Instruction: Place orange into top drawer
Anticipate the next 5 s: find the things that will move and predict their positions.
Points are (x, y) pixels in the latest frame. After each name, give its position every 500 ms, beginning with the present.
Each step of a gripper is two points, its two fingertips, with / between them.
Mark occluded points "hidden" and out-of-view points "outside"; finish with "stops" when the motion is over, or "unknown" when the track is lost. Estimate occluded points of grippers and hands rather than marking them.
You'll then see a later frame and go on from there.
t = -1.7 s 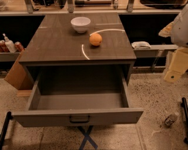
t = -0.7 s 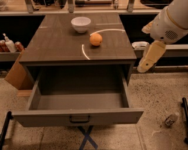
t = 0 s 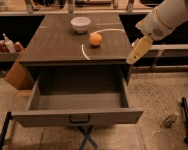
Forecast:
robot gripper: (129, 62)/(136, 26) (122, 58)/(130, 25) (116, 54)/(126, 25) (111, 52)/(122, 25) (106, 49)/(118, 25) (103, 47)/(116, 24) (98, 45)/(111, 24) (94, 45)/(106, 24) (92, 44)/(98, 30) (90, 42)/(91, 33) (89, 40)/(91, 31)

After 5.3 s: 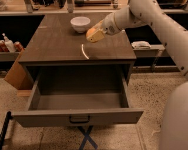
orange: (93, 35) (94, 41) (93, 50) (93, 56) (92, 65) (90, 72) (89, 74) (87, 79) (86, 83) (84, 85) (82, 86)
robot gripper: (88, 39)/(90, 30) (89, 45)/(92, 35) (88, 54)/(91, 45) (88, 60)/(91, 51) (86, 69)/(89, 59) (84, 76)/(88, 65) (83, 79)/(87, 68) (82, 83)/(86, 73) (81, 87)/(85, 77) (79, 89)/(83, 79) (77, 89)/(81, 80)

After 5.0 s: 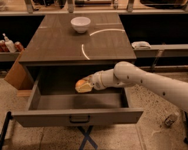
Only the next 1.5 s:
orange: (82, 86) (81, 85) (80, 88) (79, 91)
robot gripper: (77, 89)/(81, 80) (76, 89)/(80, 80) (74, 92)/(83, 78) (73, 95)/(87, 76)

